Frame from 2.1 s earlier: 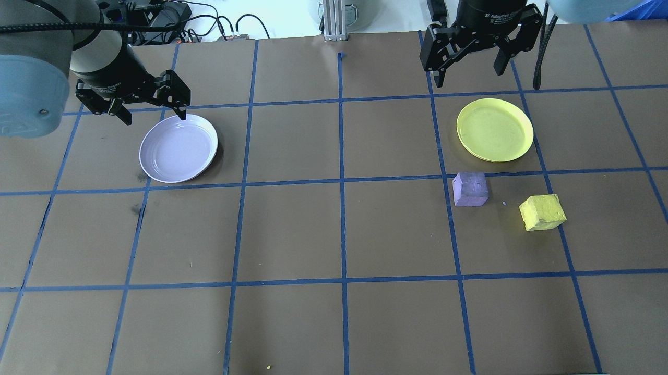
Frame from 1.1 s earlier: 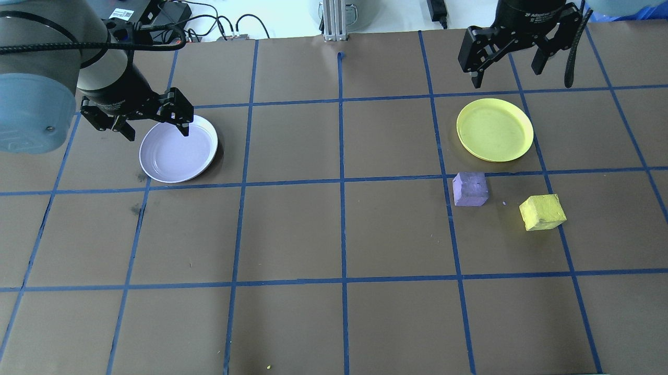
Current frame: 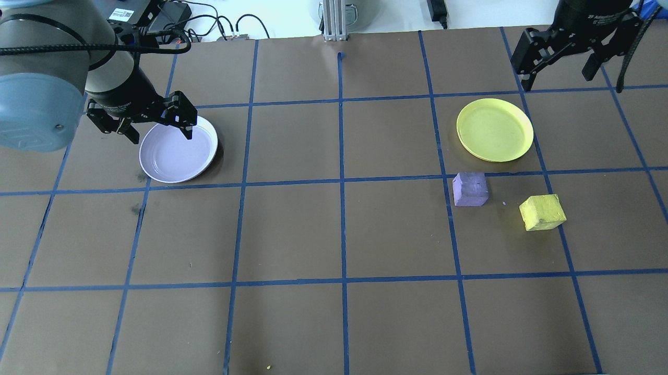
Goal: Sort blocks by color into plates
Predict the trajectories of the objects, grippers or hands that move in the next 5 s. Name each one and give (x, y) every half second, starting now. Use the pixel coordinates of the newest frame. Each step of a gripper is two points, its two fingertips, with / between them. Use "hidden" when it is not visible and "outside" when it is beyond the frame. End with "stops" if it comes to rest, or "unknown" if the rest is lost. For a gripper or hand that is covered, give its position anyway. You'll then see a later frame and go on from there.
yellow block: (543, 213) (543, 213) (543, 213) (543, 213) (544, 212) (546, 205) (545, 152) (503, 89) (488, 106) (494, 126) (494, 127)
robot's right gripper: (527, 87)/(585, 77) (539, 146)/(583, 139) (538, 180)/(579, 171) (536, 201)/(577, 195) (532, 210)/(561, 206) (544, 207)/(544, 207) (549, 148)/(552, 148) (495, 79)/(499, 78) (479, 103)/(493, 100) (478, 121)/(513, 111) (479, 121)/(514, 112)

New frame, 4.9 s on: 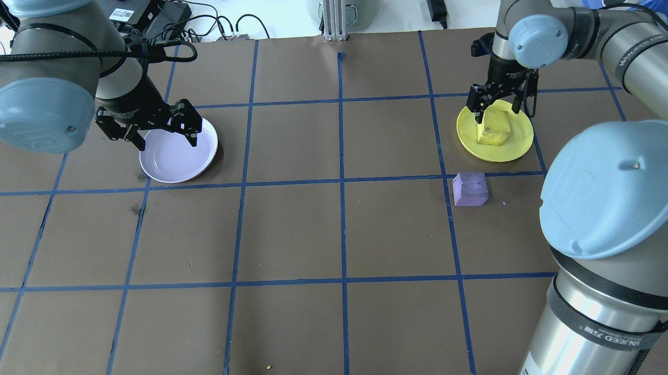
purple block: (471, 189) (471, 189) (471, 189) (471, 189) (469, 187) (458, 172) (418, 157) (348, 170) (313, 197) (316, 203) (316, 203)
robot's left gripper: (145, 146)/(193, 142) (142, 144)/(191, 140) (145, 144)/(194, 140) (150, 146)/(198, 143) (142, 145)/(191, 141) (142, 146)/(191, 142) (145, 147)/(193, 144) (146, 148)/(194, 144) (147, 149)/(195, 145) (150, 149)/(198, 143) (174, 144)/(221, 137)
robot's right gripper: (480, 121)/(515, 112) (480, 116)/(516, 107) (464, 133)/(505, 129) (457, 179)/(495, 174) (467, 192)/(479, 191) (466, 185)/(472, 185) (415, 158)/(422, 158) (332, 174)/(344, 176) (291, 194)/(331, 197) (287, 176)/(328, 178) (321, 106)/(364, 108)

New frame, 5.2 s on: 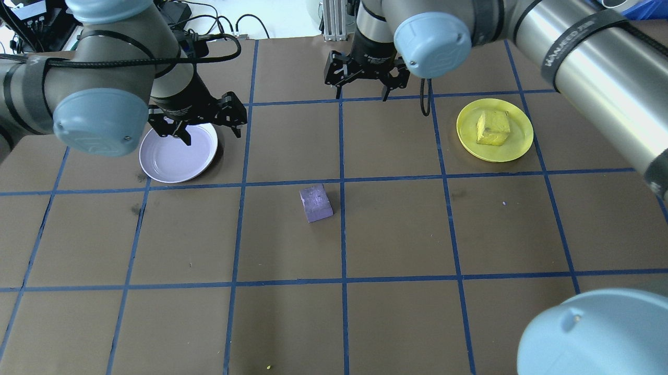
purple block: (316, 203) (316, 203) (316, 203) (316, 203) (316, 203) (308, 204) (263, 174) (212, 152) (164, 140) (170, 124) (178, 129)
robot's left gripper: (206, 141)/(251, 133) (280, 164)/(321, 157) (297, 187)/(336, 182) (298, 195)/(336, 191) (319, 205)/(319, 205) (311, 210)/(311, 210) (270, 178)/(270, 178) (213, 151)/(213, 151) (169, 143)/(169, 143) (158, 121)/(186, 126) (158, 121)/(192, 127)
robot's right gripper: (354, 88)/(398, 90) (413, 80)/(462, 67) (426, 86)/(476, 69) (426, 84)/(476, 68) stops

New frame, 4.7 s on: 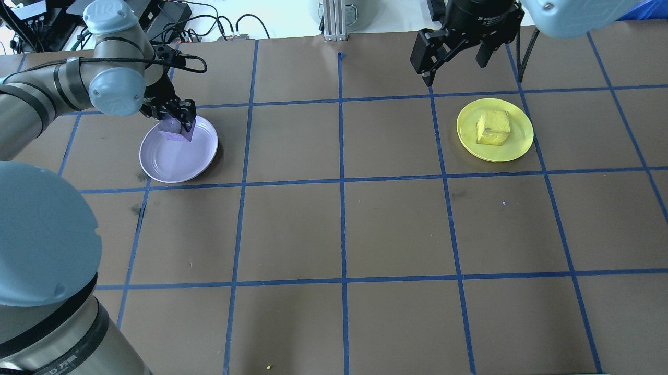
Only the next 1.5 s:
robot's left gripper: (161, 122)/(194, 127) (150, 119)/(186, 123) (128, 112)/(171, 113) (121, 92)/(171, 93)

